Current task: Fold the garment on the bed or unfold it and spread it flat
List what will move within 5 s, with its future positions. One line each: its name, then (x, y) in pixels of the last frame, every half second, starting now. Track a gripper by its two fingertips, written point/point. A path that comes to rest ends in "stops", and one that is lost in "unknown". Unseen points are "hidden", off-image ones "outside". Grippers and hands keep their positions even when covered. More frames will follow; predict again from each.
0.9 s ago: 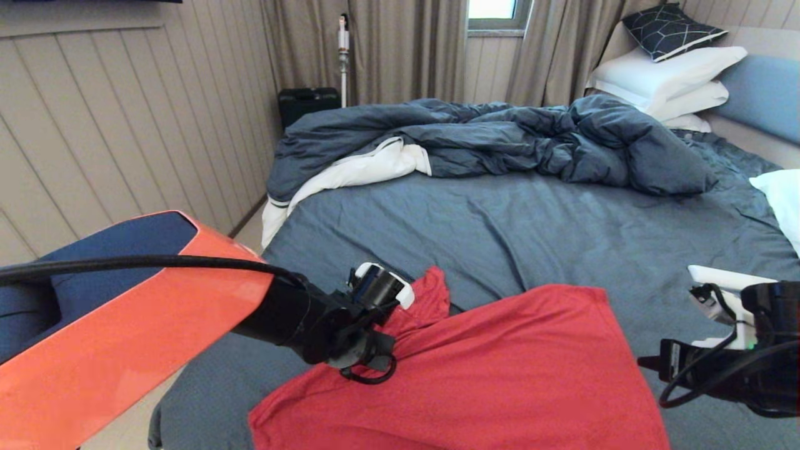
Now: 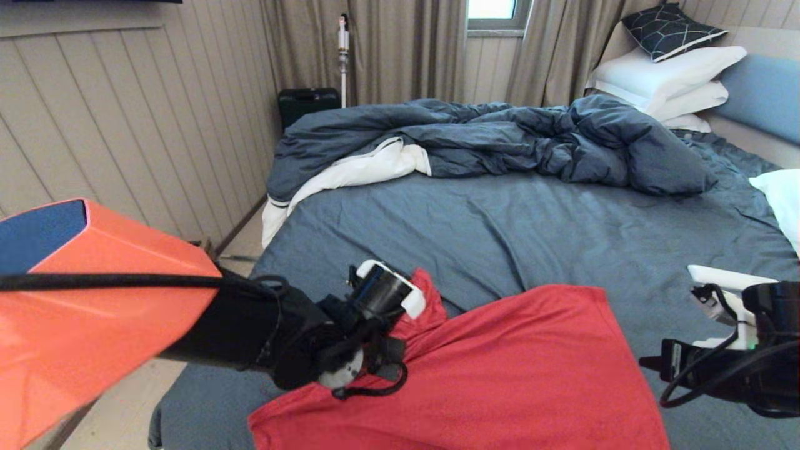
red T-shirt: (480, 384) (480, 384) (480, 384) (480, 384) (480, 384) (472, 381) (451, 376) (441, 374) stops
robot's left gripper: (367, 351)/(369, 351) (352, 332)/(353, 332) (346, 339)/(380, 350) (344, 344)/(390, 359) (352, 349)/(383, 359) (359, 318)/(361, 319) (328, 291)/(329, 291) (314, 292)/(316, 293) (299, 291)/(324, 295) (282, 294)/(326, 300) (205, 316)/(208, 316)
robot's right gripper: (639, 367)/(641, 367) (638, 368)/(640, 369) (638, 368)/(639, 369) (637, 364)/(639, 365) (635, 366)/(637, 367) (634, 368)/(636, 368) (633, 371)/(635, 372) (633, 372)/(635, 372) (634, 372)/(635, 372) (636, 370)/(638, 371) (670, 368)/(672, 368)

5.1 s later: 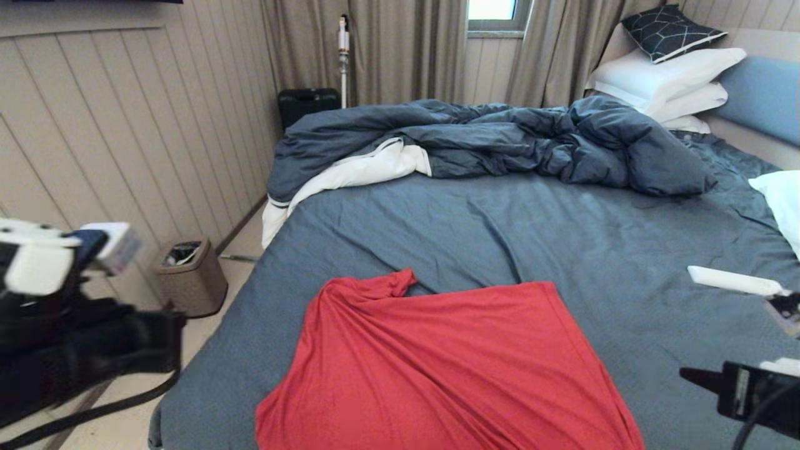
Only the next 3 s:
robot's left gripper: (176, 326)/(177, 326) outside outside outside outside stops
robot's right gripper: (681, 376)/(683, 376) outside outside outside outside outside outside

